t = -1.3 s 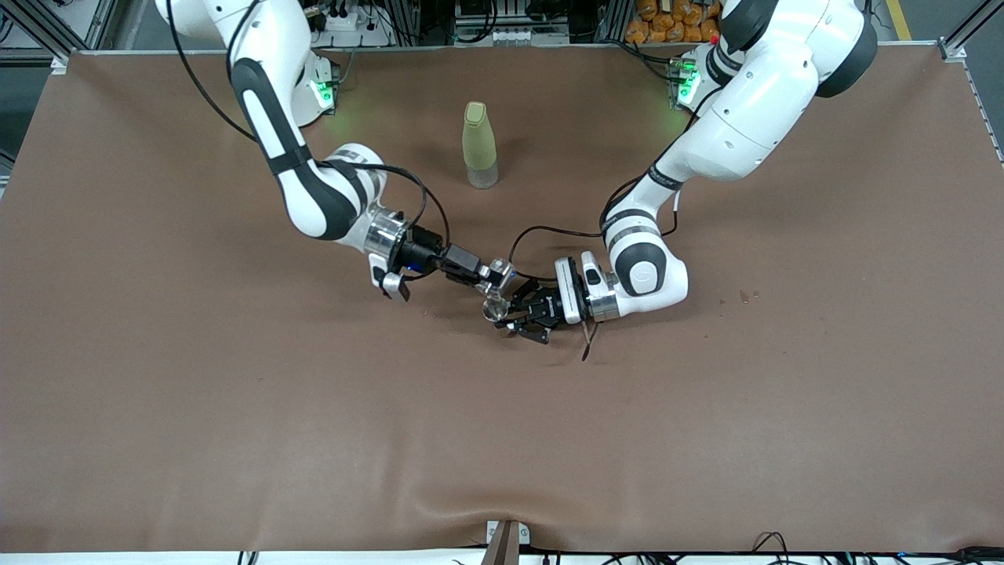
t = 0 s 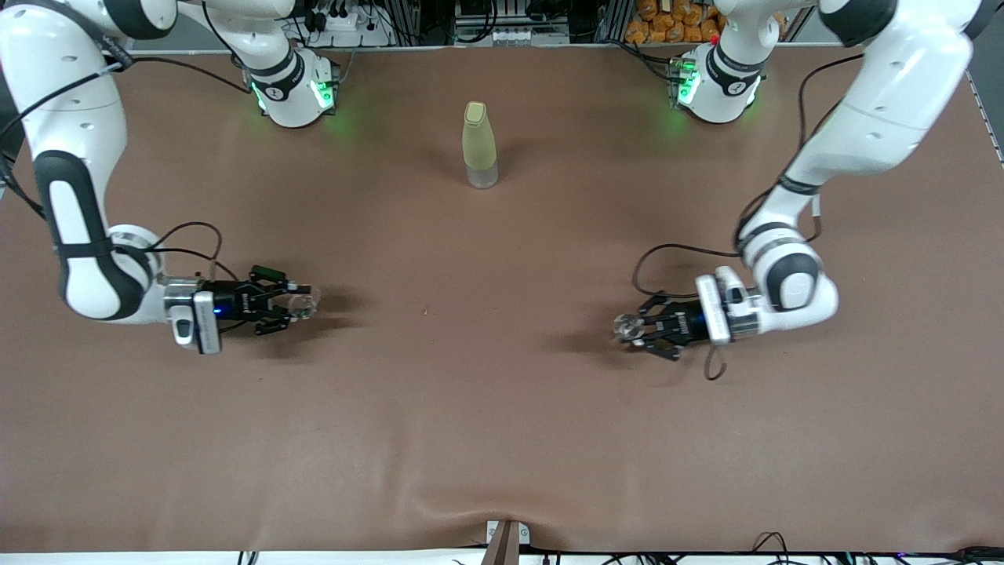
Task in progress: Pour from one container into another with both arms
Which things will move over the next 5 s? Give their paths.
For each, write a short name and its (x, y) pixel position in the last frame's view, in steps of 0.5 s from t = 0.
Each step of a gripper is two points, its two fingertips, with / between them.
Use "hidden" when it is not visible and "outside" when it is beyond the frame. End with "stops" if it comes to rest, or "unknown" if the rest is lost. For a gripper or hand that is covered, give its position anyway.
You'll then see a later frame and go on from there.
small clear glass: (303, 303) (264, 299) (224, 295) stops
metal jigger: (623, 333) (686, 316) (750, 299) (749, 292) stops
robot's left gripper: (618, 331)/(620, 342) (699, 309)/(701, 319) (752, 295)/(754, 305) (742, 291)/(744, 301) (742, 291)/(744, 300) (741, 288)/(745, 303) (753, 278)/(763, 318) (837, 282)/(848, 325) (907, 280)/(931, 328) (875, 281)/(922, 320) (852, 278)/(916, 303)
robot's right gripper: (311, 312)/(311, 292) (252, 314)/(252, 290) (222, 310)/(224, 287) (225, 304)/(227, 282) (220, 302)/(223, 281) (211, 312)/(214, 273) (177, 315)/(174, 271) (108, 318)/(111, 276) (87, 310)/(122, 280) (50, 261)/(106, 251) outside/(52, 183)

